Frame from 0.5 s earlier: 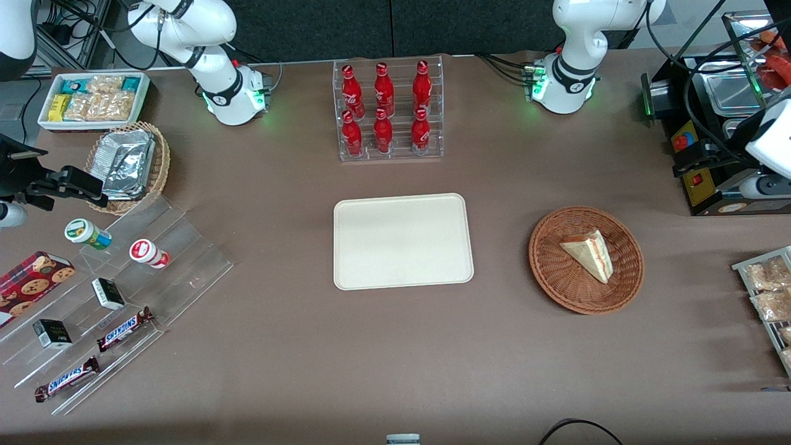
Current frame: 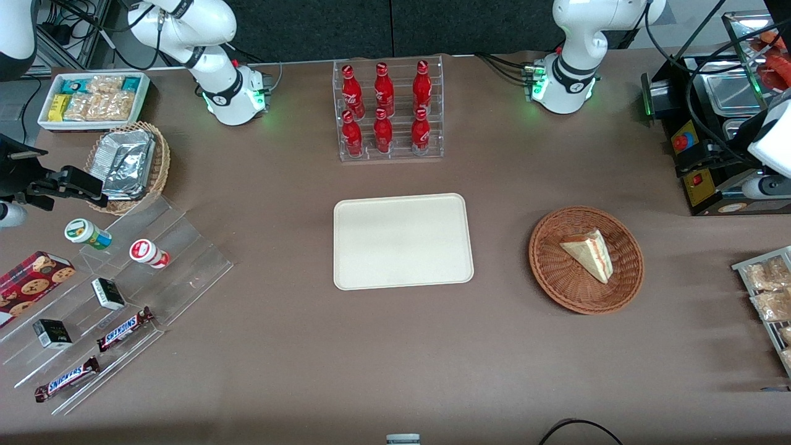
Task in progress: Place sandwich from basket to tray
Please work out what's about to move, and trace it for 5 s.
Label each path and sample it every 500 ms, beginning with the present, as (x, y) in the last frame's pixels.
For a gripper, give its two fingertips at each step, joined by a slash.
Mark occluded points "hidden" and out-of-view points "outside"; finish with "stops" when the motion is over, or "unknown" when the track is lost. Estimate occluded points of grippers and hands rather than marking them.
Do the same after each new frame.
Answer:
triangular sandwich: (591, 253) (591, 253) (591, 253) (591, 253) (591, 253) (591, 253) (591, 252) (590, 251) (565, 253) (505, 249) (441, 240)
gripper: (679, 173)/(730, 170) (650, 193)/(695, 189) (621, 218)/(657, 206) (606, 232)/(635, 214) (594, 240)/(621, 222) (585, 249)/(610, 231) (584, 249)/(600, 235) (589, 243)/(596, 236) (577, 244)/(581, 241) (500, 233)/(506, 231) (434, 223)/(439, 221)

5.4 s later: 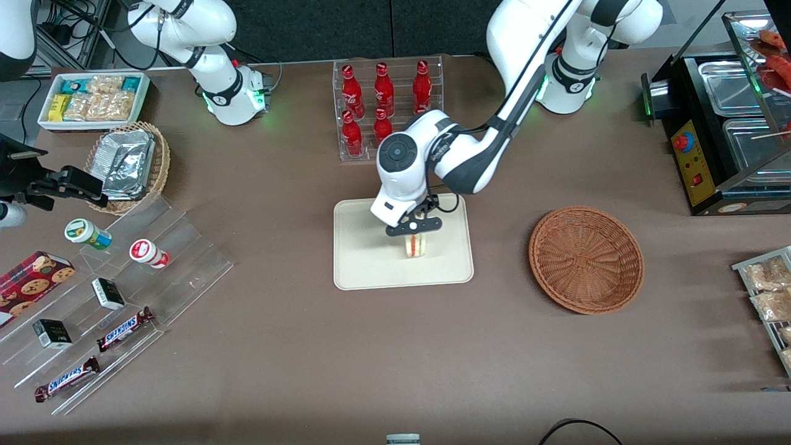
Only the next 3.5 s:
gripper: (412, 217)/(417, 216) (403, 222)/(409, 222) (404, 225)/(410, 224) (391, 226)/(414, 223) (395, 236)/(429, 230) (440, 261)/(476, 252) (498, 261)/(536, 254) (547, 245)/(587, 239)

